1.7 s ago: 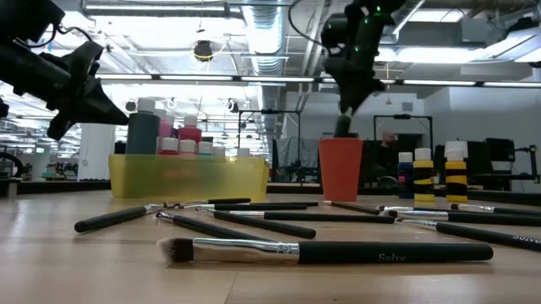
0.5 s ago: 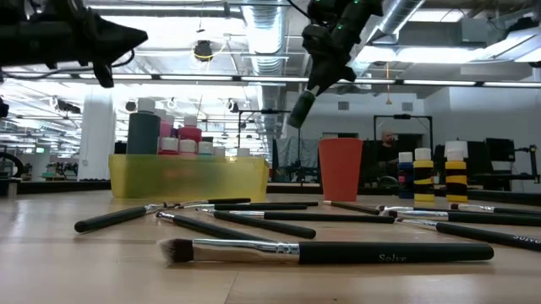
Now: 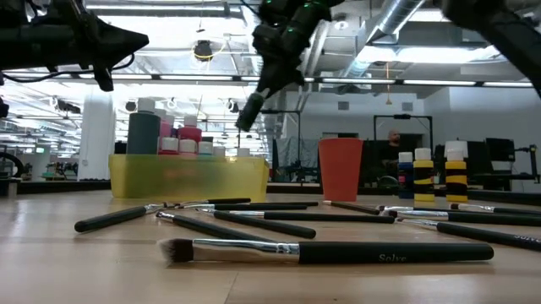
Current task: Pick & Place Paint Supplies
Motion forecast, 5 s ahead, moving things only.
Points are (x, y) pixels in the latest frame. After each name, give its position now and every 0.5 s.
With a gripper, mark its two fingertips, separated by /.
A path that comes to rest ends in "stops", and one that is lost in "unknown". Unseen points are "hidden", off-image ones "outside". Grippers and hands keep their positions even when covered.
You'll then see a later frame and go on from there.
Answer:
dark green paint bottle: (251, 111) (247, 130) (244, 150) (243, 164) (247, 170) (246, 173) stops
robot's right gripper: (258, 92)/(263, 96) (246, 117)/(250, 121) (246, 146)/(251, 149) (247, 146)/(251, 148) (260, 157)/(265, 158) (255, 156)/(261, 156) (251, 156)/(259, 157) (281, 125)/(290, 128) (353, 113)/(362, 114) (388, 144)/(400, 143) (397, 160)/(408, 159)

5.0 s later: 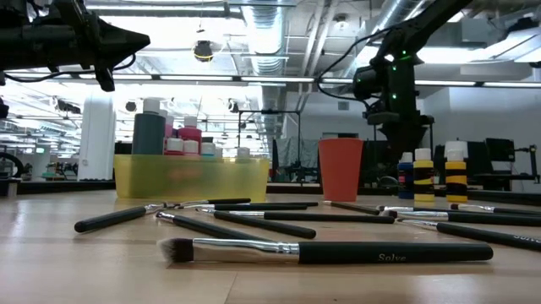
dark green paint bottle: (243, 175) (243, 175) (243, 175) (243, 175) (243, 175) (241, 174) (237, 173) (232, 171) stops
dark blue paint bottle: (406, 176) (401, 171) (396, 166) (344, 158) (292, 149) (260, 148) (257, 159) (254, 171) stops
robot's right gripper: (397, 160)/(408, 159) (399, 160)/(405, 159) (389, 148)/(394, 147) (325, 108)/(330, 109) (268, 102)/(272, 104) (257, 143)/(261, 143) (251, 153)/(256, 153) (256, 157)/(261, 156) (251, 155)/(259, 155) (253, 155)/(260, 155) (260, 157)/(266, 156)

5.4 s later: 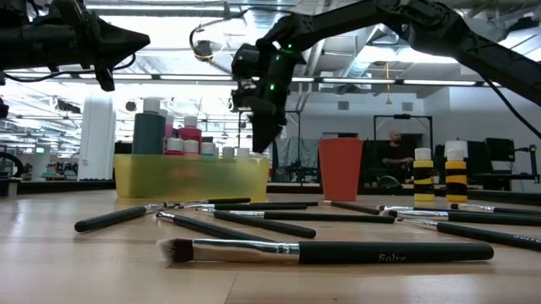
robot's left gripper: (149, 40)/(149, 40) (149, 40)/(149, 40) (149, 40)/(149, 40) (149, 40)/(149, 40) (148, 39)/(148, 38) (133, 3)/(133, 3) outside (263, 39)/(266, 34) (249, 129)/(261, 123) (239, 154)/(249, 153) (248, 163)/(257, 164)
robot's right gripper: (254, 151)/(259, 152) (236, 145)/(237, 146) (239, 159)/(236, 158) (248, 144)/(244, 145) (273, 30)/(271, 39) outside outside outside outside outside outside

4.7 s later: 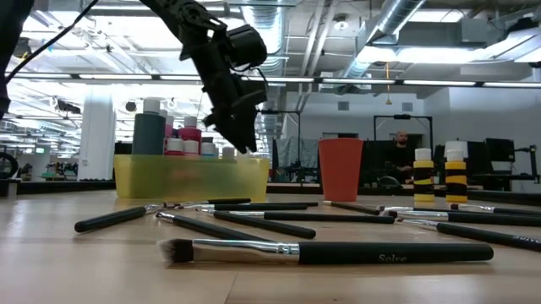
dark blue paint bottle: (249, 175) (249, 175) (248, 176) (245, 171) (243, 165) (259, 57) (271, 25) (276, 22) (277, 35) (277, 52) (264, 101)
robot's left gripper: (245, 152)/(254, 151) (242, 165)/(251, 166) (234, 177)/(243, 179) (234, 183)/(239, 184) (242, 157)/(245, 156) (257, 49)/(259, 47) (264, 22)/(266, 19) (269, 20)/(271, 16) (270, 19)/(271, 15) (261, 18)/(262, 17) outside
robot's right gripper: outside outside outside outside outside (322, 6)/(324, 25) outside/(282, 19) outside/(283, 20) (283, 4)/(282, 13) (283, 18)/(284, 25) (248, 87)/(251, 91)

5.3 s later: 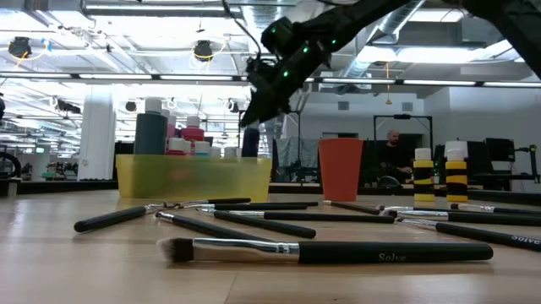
dark blue paint bottle: (250, 144) (249, 165) (248, 170) stops
yellow paint bottle with black stripes: (423, 175) (423, 175) (423, 175) (423, 175) (423, 175) (423, 175) (423, 175) (417, 169) (400, 155) (384, 141) (354, 136)
robot's left gripper: outside outside outside outside outside (164, 39)/(164, 38) (157, 72)/(157, 72) (153, 108)/(153, 108) (153, 113)/(153, 113) stops
robot's right gripper: (241, 124)/(245, 126) (238, 148)/(242, 148) (238, 150)/(242, 150) (237, 149)/(242, 149) (242, 120)/(250, 121) (326, 100)/(332, 106) (387, 133)/(395, 134) (413, 151)/(422, 150) (420, 156)/(425, 155) (410, 147)/(414, 146) (339, 101)/(343, 102)

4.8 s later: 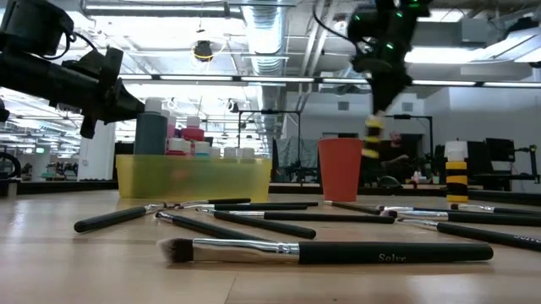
yellow paint bottle with black stripes: (374, 133) (325, 142) (276, 151) (259, 161) (259, 168) (258, 172) stops
robot's right gripper: (372, 115)/(376, 115) (292, 96)/(296, 97) (257, 120)/(260, 120) (259, 145)/(262, 144) (263, 149)/(266, 148) (256, 154)/(261, 152) (264, 133)/(270, 132) (315, 107)/(325, 108) (423, 115)/(435, 112) (442, 143)/(459, 140) (444, 157)/(461, 154)

